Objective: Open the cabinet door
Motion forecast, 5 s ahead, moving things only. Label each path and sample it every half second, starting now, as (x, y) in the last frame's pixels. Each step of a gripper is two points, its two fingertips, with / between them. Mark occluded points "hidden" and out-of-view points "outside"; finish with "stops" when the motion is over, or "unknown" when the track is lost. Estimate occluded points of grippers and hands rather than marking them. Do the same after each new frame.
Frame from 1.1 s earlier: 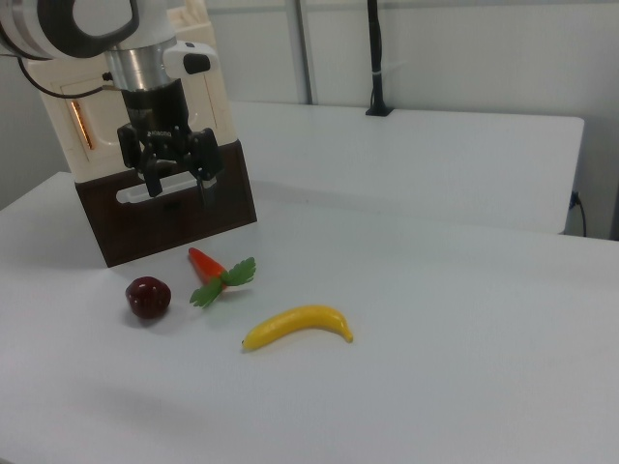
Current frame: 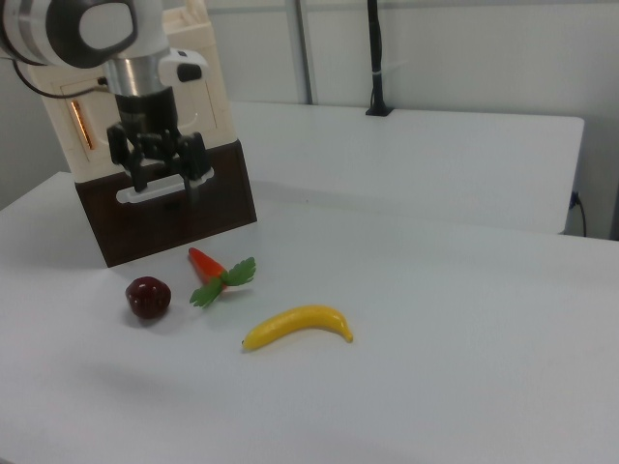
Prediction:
gripper: (192, 199)/(145, 191) (156, 147)/(107, 143) (119, 115)/(70, 120) (103, 104)/(58, 113) (104, 118)/(74, 125) (91, 122)/(78, 126) (87, 125)/(81, 127) (87, 125)/(81, 127) (88, 130)/(82, 131) (91, 137)/(58, 144) (84, 122)/(33, 130)

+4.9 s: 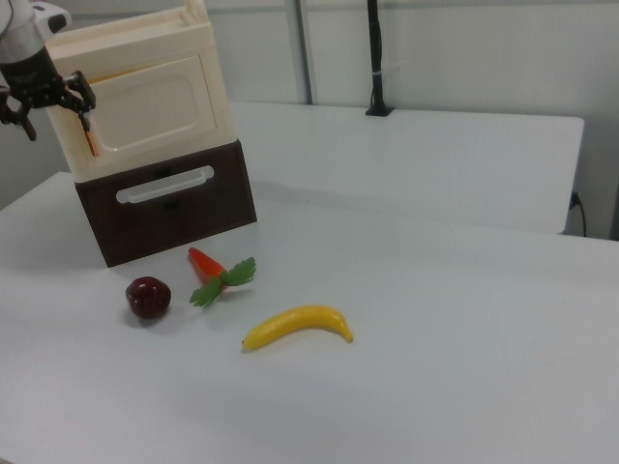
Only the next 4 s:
cream cabinet door with copper handle: (143, 110) (144, 111) (145, 112) (149, 113) (167, 116) (184, 119) (204, 117) (213, 116) (217, 115)
gripper: (87, 129)/(37, 137) (73, 89)/(24, 98) (72, 85)/(25, 95) (75, 95)/(28, 104) (97, 110)/(48, 118) (145, 120)/(97, 125) (168, 132)/(121, 139) (197, 157)/(153, 158) (217, 197)/(175, 192)

